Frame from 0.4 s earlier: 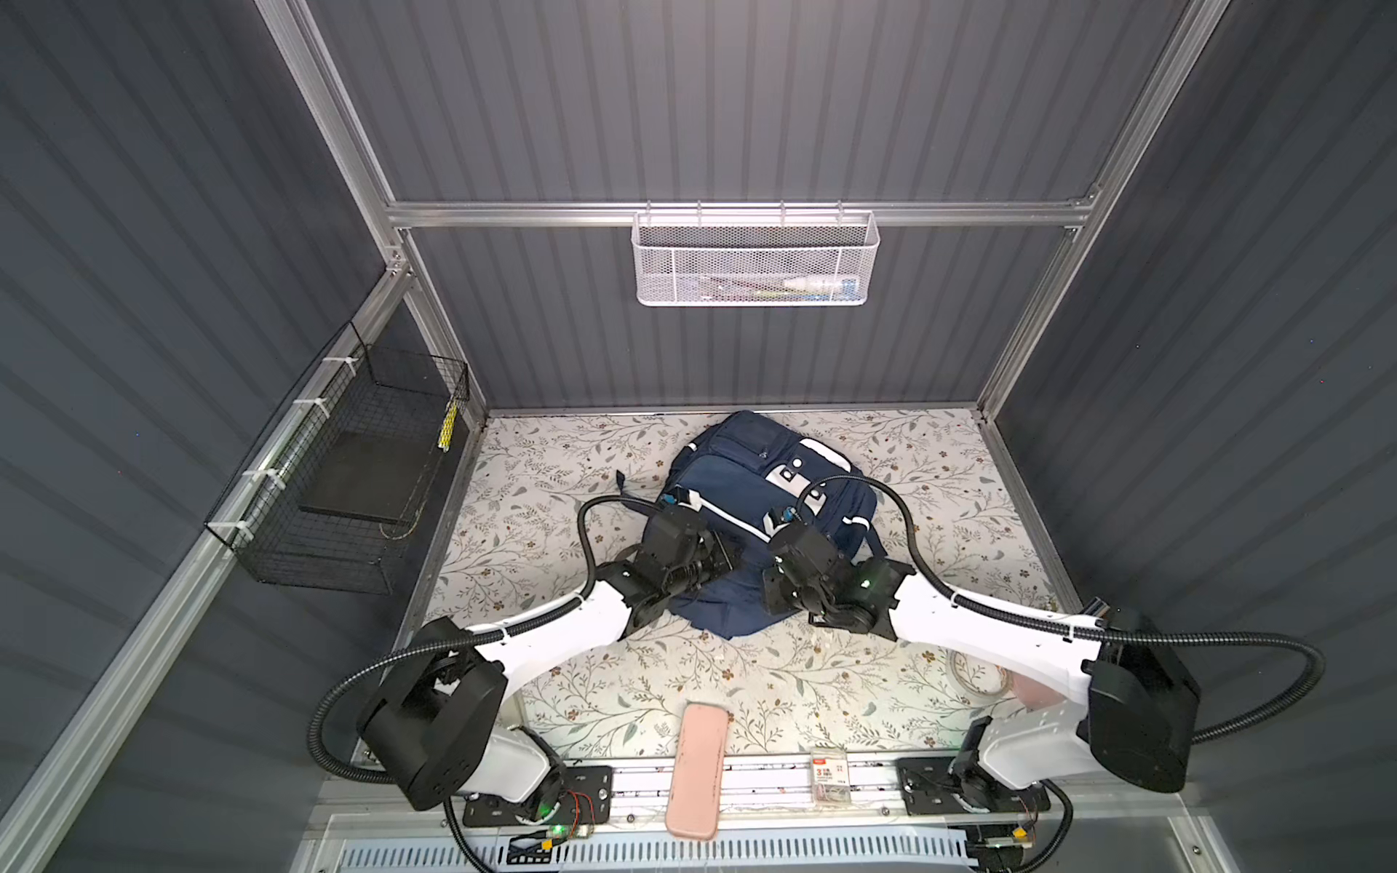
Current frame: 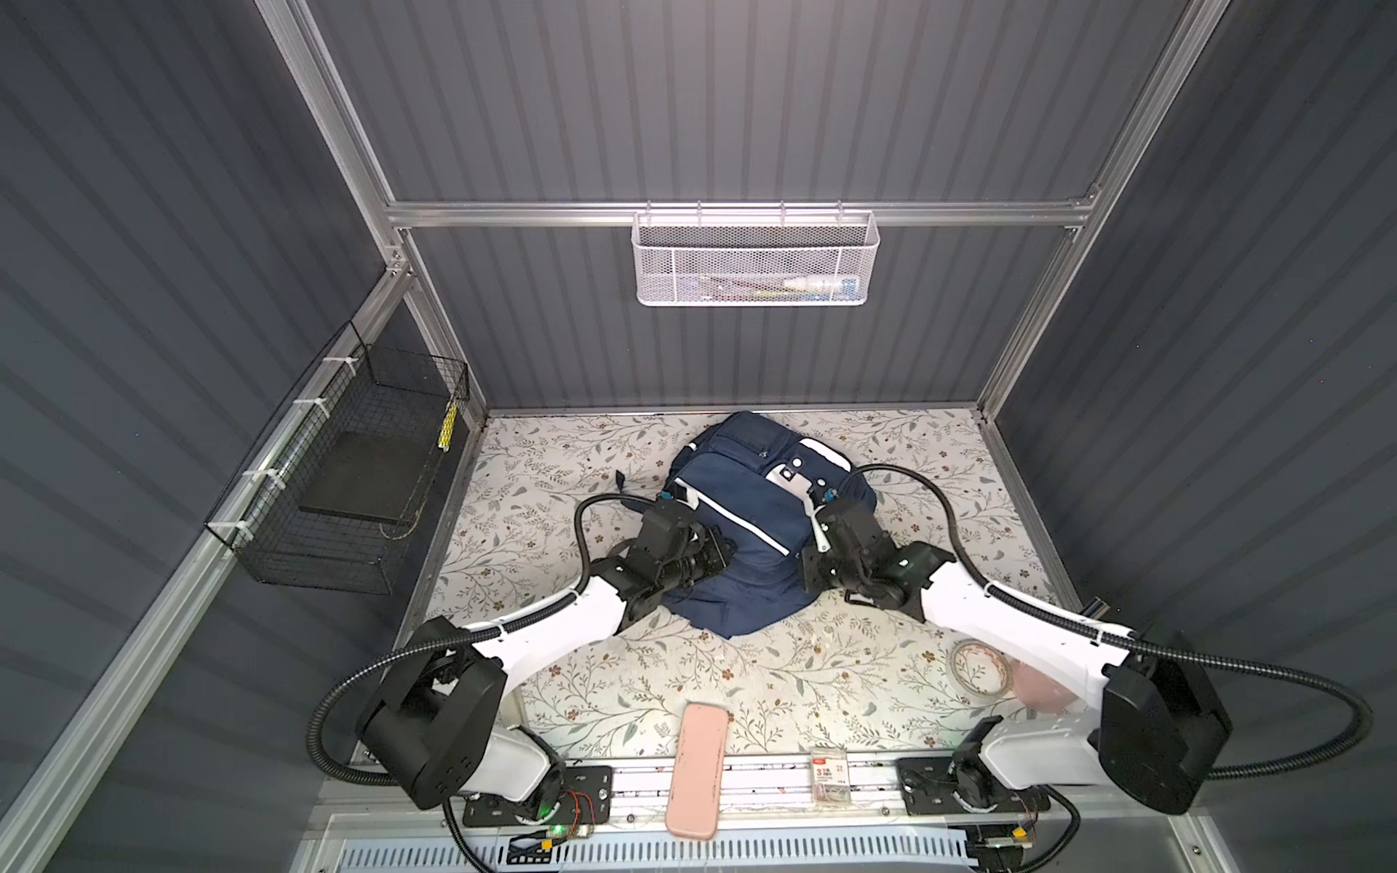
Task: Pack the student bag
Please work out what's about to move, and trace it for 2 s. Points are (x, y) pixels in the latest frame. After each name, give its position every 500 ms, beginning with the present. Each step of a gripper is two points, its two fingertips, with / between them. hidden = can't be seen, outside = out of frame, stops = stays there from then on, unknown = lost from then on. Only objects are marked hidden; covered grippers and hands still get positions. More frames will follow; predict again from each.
robot's left gripper: (731, 545)/(732, 545) (726, 546)/(742, 538) (620, 504)/(676, 501) (538, 553)/(590, 552) (546, 534)/(595, 533)
robot's right gripper: (802, 560)/(802, 560) (813, 542)/(817, 541) (885, 509)/(941, 516) (910, 536)/(964, 541) (908, 521)/(959, 525)

